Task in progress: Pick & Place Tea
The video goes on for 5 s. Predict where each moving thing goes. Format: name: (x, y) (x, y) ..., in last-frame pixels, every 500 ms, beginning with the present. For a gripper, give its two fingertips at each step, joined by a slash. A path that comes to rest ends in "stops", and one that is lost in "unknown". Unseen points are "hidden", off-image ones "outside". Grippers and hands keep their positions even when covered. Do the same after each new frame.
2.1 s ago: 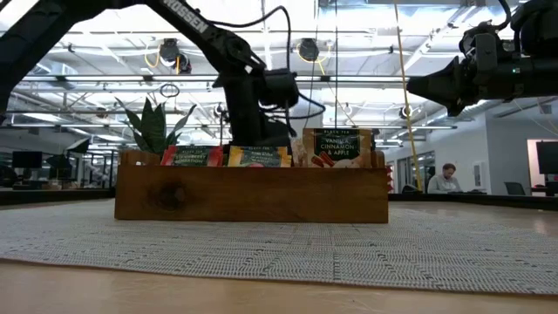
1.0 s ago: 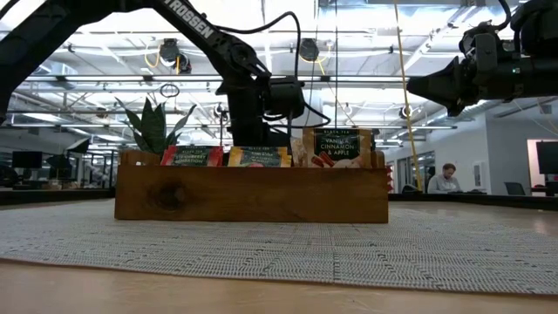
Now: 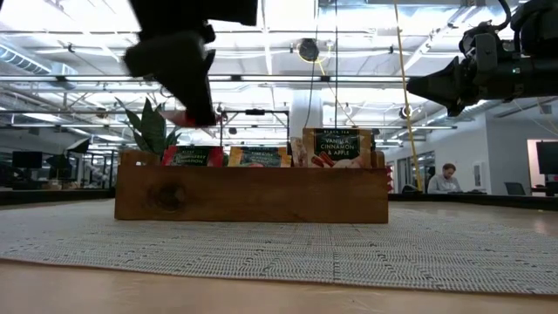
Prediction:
red strawberry tea packet: (184, 119) (189, 155) (186, 167) (185, 172) (185, 178) (185, 178) stops
robot's left gripper: (213, 119)/(213, 120) (210, 151)/(209, 154) (201, 151)/(194, 163) (191, 142)/(180, 160) (182, 135)/(182, 135) (183, 178)/(183, 178) (188, 195)/(188, 195) (190, 182)/(190, 182) (230, 59)/(230, 59) (236, 71)/(236, 70) (231, 85)/(231, 85)
robot's right gripper: (405, 105)/(405, 105) (405, 105)/(405, 106) (405, 105)/(405, 106) (405, 105)/(405, 106) (405, 105)/(405, 106) (405, 105)/(405, 106) (405, 105)/(405, 106) (405, 105)/(405, 106) (405, 105)/(405, 105) (405, 83)/(405, 84) (408, 69)/(408, 70)

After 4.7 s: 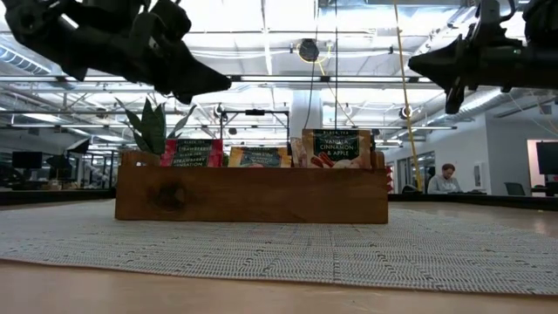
robot's left gripper: (233, 82)/(233, 81) (221, 95)/(221, 94) (210, 99)/(210, 99) (210, 108)/(210, 107) (209, 112)/(209, 111) (209, 113)/(209, 113) (208, 115)/(208, 115) (208, 118)/(208, 117) stops
robot's right gripper: (406, 80)/(405, 81) (399, 81)/(399, 82) (321, 142)/(322, 142) (293, 185)/(297, 185) (328, 202)/(328, 202) (296, 174)/(296, 174) (317, 202)/(317, 202) (339, 172)/(339, 172) (338, 196)/(338, 196) (313, 198)/(313, 198) (330, 190)/(330, 190)

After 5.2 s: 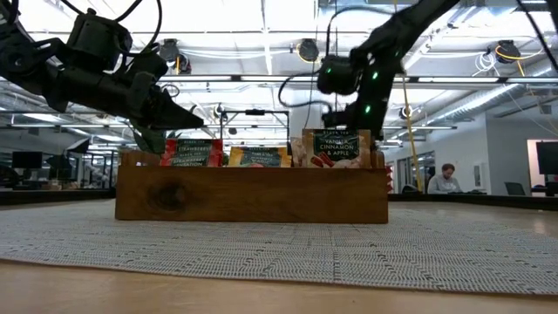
robot's right gripper: (350, 177)/(350, 177) (344, 187)/(354, 191) (357, 218)/(371, 218) (365, 223)/(366, 223) (335, 173)/(339, 174) (324, 200)/(337, 201) (326, 208)/(335, 208) (291, 188)/(296, 188) (321, 215)/(321, 215) (290, 190)/(290, 190) (309, 211)/(309, 211)

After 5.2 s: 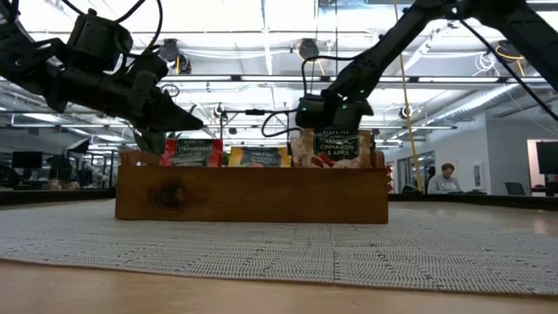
robot's left gripper: (206, 125)/(206, 124) (245, 130)/(252, 124) (267, 179)/(285, 164) (264, 183)/(282, 176) (255, 201)/(275, 196) (251, 210)/(268, 207) (250, 211)/(251, 211) (232, 193)/(232, 193) (277, 192)/(277, 192) (236, 201)/(236, 201) (245, 183)/(254, 182)
robot's right gripper: (332, 215)/(332, 215) (308, 122)/(308, 122) (361, 45)/(362, 48) (382, 43)/(382, 48) stops

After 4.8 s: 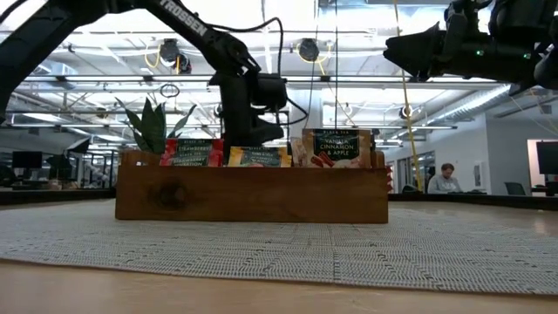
red strawberry tea packet: hidden hidden hidden hidden hidden hidden hidden (194, 105) (198, 133) (208, 142) (206, 149)
robot's left gripper: (243, 185)/(244, 185) (236, 188)/(262, 185) (230, 209)/(259, 207) (236, 216)/(249, 214) (259, 203)/(260, 203) (263, 104)/(264, 104) (228, 97)/(228, 96) (199, 107)/(199, 106) (191, 144)/(192, 144) (191, 162)/(195, 161) (184, 165)/(192, 165)
robot's right gripper: (382, 42)/(381, 51) (382, 41)/(381, 50) (382, 40)/(381, 50) (382, 41)/(381, 50) (381, 44)/(380, 53) (379, 53)/(380, 61) (379, 50)/(380, 60) (380, 49)/(380, 61) (379, 52)/(380, 64) stops

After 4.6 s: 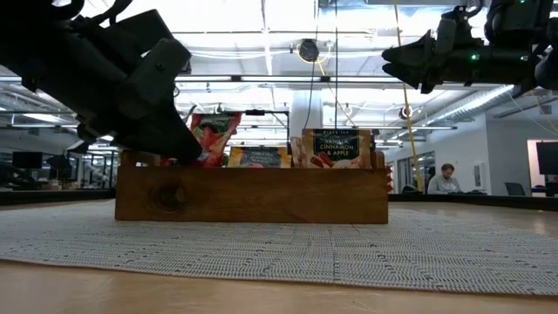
red strawberry tea packet: (189, 179) (186, 179) (183, 180) (182, 180) (181, 180) (177, 180) (174, 180) stops
red strawberry tea packet: (210, 142) (205, 150) (196, 155) (188, 155) (189, 157) (185, 159) (175, 161) (167, 162) stops
wooden tea box: (251, 191) (248, 191) (246, 191) (244, 191) (242, 191) (237, 191) (233, 191) stops
robot's left gripper: (188, 163)/(195, 162) (184, 165)/(192, 165) (180, 156)/(180, 156) (178, 141)/(178, 141) (171, 161)/(172, 162) (163, 160)/(174, 165) (168, 132)/(179, 133) (178, 102)/(180, 98) (156, 152)/(156, 152) (138, 186)/(138, 186) (155, 206)/(155, 206)
robot's right gripper: (378, 54)/(380, 65) (379, 54)/(380, 65) (378, 54)/(380, 65) (378, 56)/(379, 67) (378, 57)/(379, 68) (378, 57)/(379, 68) (378, 58)/(379, 68) (377, 63)/(379, 73) (376, 71)/(378, 79) stops

